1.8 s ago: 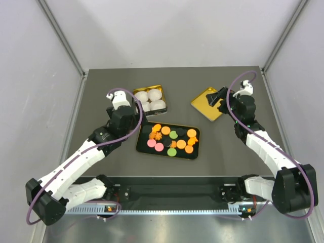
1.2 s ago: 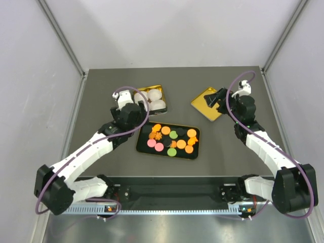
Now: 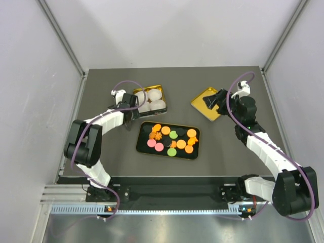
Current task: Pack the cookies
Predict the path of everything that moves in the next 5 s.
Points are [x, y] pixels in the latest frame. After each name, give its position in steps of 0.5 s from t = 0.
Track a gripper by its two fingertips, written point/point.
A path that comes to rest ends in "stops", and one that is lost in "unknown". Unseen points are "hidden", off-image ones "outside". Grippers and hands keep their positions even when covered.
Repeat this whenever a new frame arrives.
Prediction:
metal tongs: [128, 116] [128, 116] [128, 116] [128, 116] [128, 116] [127, 116] [126, 115] [124, 107] [131, 109] [139, 122] [148, 135]
robot's left gripper: [118, 121]/[133, 116] [118, 116]/[131, 110] [121, 116]/[129, 111] [119, 119]/[130, 113] [117, 117]/[131, 112] [119, 117]/[131, 112] [122, 116]/[128, 113] [118, 110]/[123, 108] [131, 110]/[138, 109] [146, 124]/[153, 125] [145, 134]/[152, 136]
robot's right gripper: [205, 97]/[217, 102] [204, 98]/[216, 102] [203, 99]/[214, 102] [201, 99]/[213, 102] [201, 100]/[212, 103] [200, 100]/[211, 103] [199, 101]/[209, 105] stops

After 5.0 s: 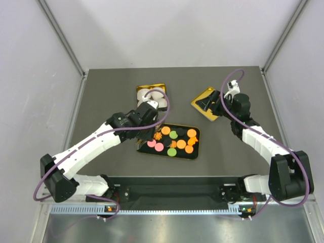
metal tongs: [149, 136] [148, 138] [148, 140] [147, 141] [146, 143] [144, 144] [143, 145] [141, 141] [140, 131] [139, 113] [139, 107]
orange swirl cookie: hidden hidden hidden hidden hidden hidden [153, 132] [150, 130] [147, 120] [143, 103] [144, 101]
orange flower cookie: [158, 136] [158, 136] [158, 136] [158, 136] [157, 136] [156, 135] [153, 135] [150, 134] stops
robot's left gripper: [146, 135]/[152, 137] [145, 136]/[154, 138] [140, 140]/[150, 143] [139, 142]/[149, 144] [138, 143]/[148, 146] [138, 145]/[146, 147] [138, 144]/[143, 146] [136, 143]/[140, 144] [134, 132]/[138, 133] [132, 112]/[136, 112] [135, 108]/[139, 108]

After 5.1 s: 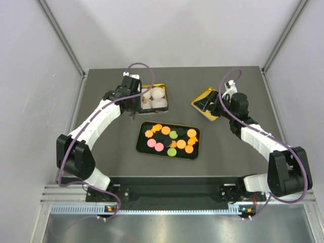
metal tongs: [139, 107] [139, 109] [140, 116] [141, 125] [142, 134] [142, 139] [142, 140] [142, 140] [142, 141] [142, 140] [145, 129]
orange swirl cookie: [144, 101] [145, 103] hidden hidden hidden hidden hidden [143, 107] [143, 107] [143, 107] hidden
orange flower cookie: [149, 134] [149, 134] [149, 134] [149, 134] [149, 134] [149, 134] [149, 134] [149, 134] [149, 134] [149, 132] [151, 120]
robot's left gripper: [135, 109]/[138, 109] [135, 111]/[139, 111] [134, 111]/[140, 111] [138, 110]/[144, 110] [137, 133]/[145, 134] [136, 139]/[145, 141] [135, 140]/[145, 142] [135, 142]/[144, 144] [136, 143]/[144, 144] [137, 143]/[143, 144] [139, 130]/[146, 131]

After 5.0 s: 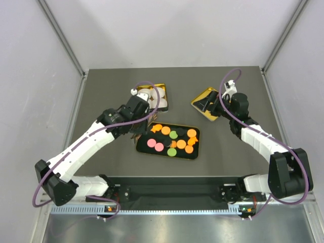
metal tongs: [145, 128] [154, 106] [154, 106] [155, 107] [155, 108] [153, 106] [149, 117] [146, 131] [145, 136] stops
orange flower cookie: [151, 119] [160, 98] [160, 99] [161, 100] [161, 102] [159, 105] stops
robot's left gripper: [139, 128]/[146, 129] [146, 107]/[153, 108] [149, 109]/[155, 109] [149, 107]/[155, 108] [148, 108]/[156, 109] [148, 108]/[155, 109] [144, 114]/[153, 117] [140, 134]/[148, 137] [138, 137]/[146, 140] stops

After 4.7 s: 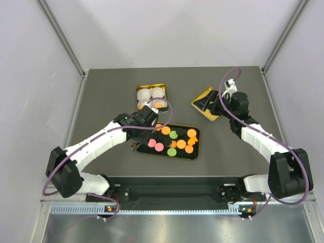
metal tongs: [144, 138] [144, 138] [144, 139] [143, 139] [144, 138] [145, 137] [146, 137] [147, 137] [147, 135] [146, 133] [142, 120]
orange fish-shaped cookie: [157, 128] [158, 127] [158, 127] [157, 128] [156, 129] [155, 131] [155, 131] [155, 131] [155, 129] [154, 127] [150, 110]
robot's left gripper: [139, 139]/[146, 142] [139, 138]/[146, 141] [140, 139]/[145, 142] [139, 139]/[144, 141] [137, 138]/[144, 142] [139, 138]/[147, 142] [140, 137]/[148, 141] [142, 137]/[147, 139] [143, 134]/[148, 136] [142, 131]/[147, 133] [139, 122]/[145, 124]

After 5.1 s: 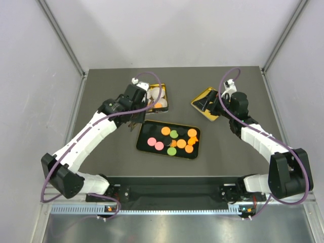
metal tongs: [141, 116] [142, 100] [142, 96] [143, 97] [145, 97] [149, 98] [152, 103] [154, 128] [155, 138] stops
orange fish-shaped cookie: [148, 105] [147, 93] hidden hidden hidden hidden hidden [145, 95] stops
robot's left gripper: [137, 117]/[142, 118] [138, 101]/[143, 102] [136, 99]/[141, 99] [137, 101]/[143, 101] [136, 100]/[144, 101] [137, 100]/[145, 100] [149, 101]/[157, 103] [150, 127]/[158, 130] [150, 135]/[158, 139] [150, 136]/[159, 140] [150, 137]/[158, 141]

